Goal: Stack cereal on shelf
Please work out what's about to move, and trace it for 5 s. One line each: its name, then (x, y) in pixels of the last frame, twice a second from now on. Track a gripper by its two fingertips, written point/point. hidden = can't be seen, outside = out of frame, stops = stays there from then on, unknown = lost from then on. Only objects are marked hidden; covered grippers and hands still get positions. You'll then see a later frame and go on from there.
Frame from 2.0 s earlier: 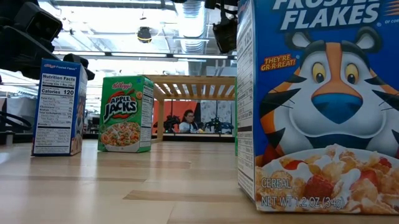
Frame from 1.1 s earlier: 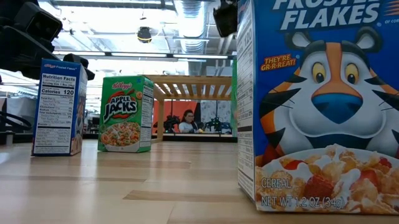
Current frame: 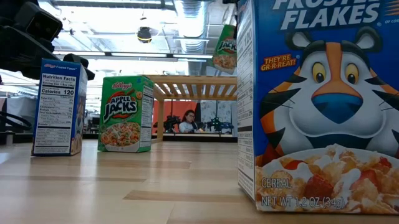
green Apple Jacks cereal box: (230, 50) (220, 48) (221, 55) (222, 60) (223, 62) (224, 64) (222, 65) stops
robot's right gripper: (235, 39)/(235, 42) (226, 39)/(227, 41) (230, 45)/(230, 47) (228, 53)/(228, 55) (230, 57)/(230, 59) (229, 59)/(229, 61) (226, 62)/(226, 63) (225, 62)/(224, 62) (225, 62)/(224, 62) (225, 59)/(225, 58) (229, 46)/(229, 47)

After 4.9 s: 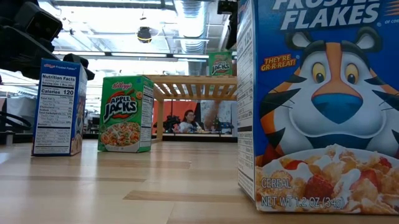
robot's left gripper: (93, 76)/(62, 68) (93, 76)/(62, 68) (93, 76)/(62, 68) (93, 76)/(62, 68) (93, 76)/(62, 68) (93, 76)/(62, 68) (93, 76)/(62, 68) (93, 76)/(62, 68) (93, 76)/(62, 68) (93, 76)/(62, 68) (106, 64)/(86, 64)
robot's right gripper: (228, 49)/(228, 49) (239, 5)/(237, 19) (253, 10)/(248, 24) (275, 27)/(268, 41) (290, 46)/(283, 57) (301, 72)/(293, 81) (306, 91)/(300, 100) (308, 96)/(302, 105) (311, 103)/(302, 105) stops

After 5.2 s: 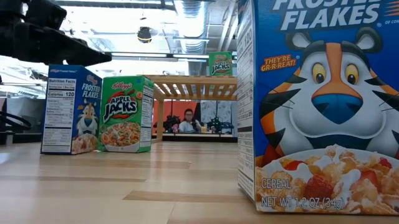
robot's left gripper: (111, 55)/(100, 55) (110, 31)/(110, 27) (109, 22)/(113, 22) (115, 29)/(124, 16) (107, 40)/(121, 28) (87, 56)/(109, 44) (74, 58)/(99, 44) (71, 61)/(97, 47) (74, 69)/(101, 55) (69, 80)/(97, 72) (67, 86)/(91, 82)

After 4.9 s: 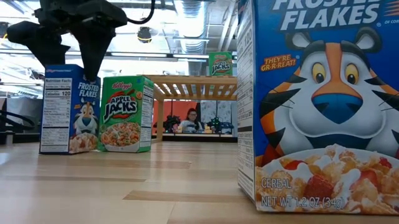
blue Frosted Flakes cereal box: (70, 110) (67, 109) (71, 78) (76, 39) (118, 16) (148, 8) (156, 32) (169, 50) (174, 54) (172, 61) (172, 64)
robot's left gripper: (67, 86)/(92, 81) (70, 85)/(86, 82) (65, 58)/(79, 49) (74, 26)/(83, 11) (113, 5)/outside outside (152, 17)/(156, 18) (169, 36)/(169, 36) (175, 41)/(171, 40) (173, 51)/(170, 49) (175, 56)/(171, 53)

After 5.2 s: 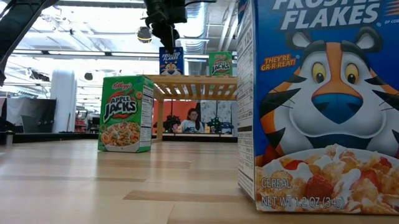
robot's left gripper: (175, 56)/(171, 53) (175, 57)/(171, 54) (177, 54)/(173, 53) (167, 37)/(162, 31) (164, 17)/(160, 5) (155, 10)/outside (139, 17)/(134, 3) (115, 32)/(99, 18) (106, 57)/(86, 50) (106, 61)/(90, 57) (110, 67)/(100, 67)

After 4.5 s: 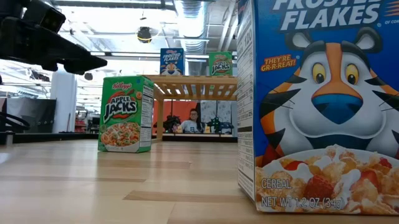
robot's left gripper: (106, 61)/(90, 57) (110, 67)/(100, 67) stops
robot's right gripper: (312, 104)/(302, 106) (312, 104)/(302, 106) (312, 104)/(302, 106) (312, 105)/(302, 106) (308, 94)/(302, 103) (303, 16)/(295, 34) (305, 6)/(314, 17) (313, 31)/(329, 36) (311, 64)/(329, 69) (314, 83)/(334, 88) (316, 98)/(337, 101)

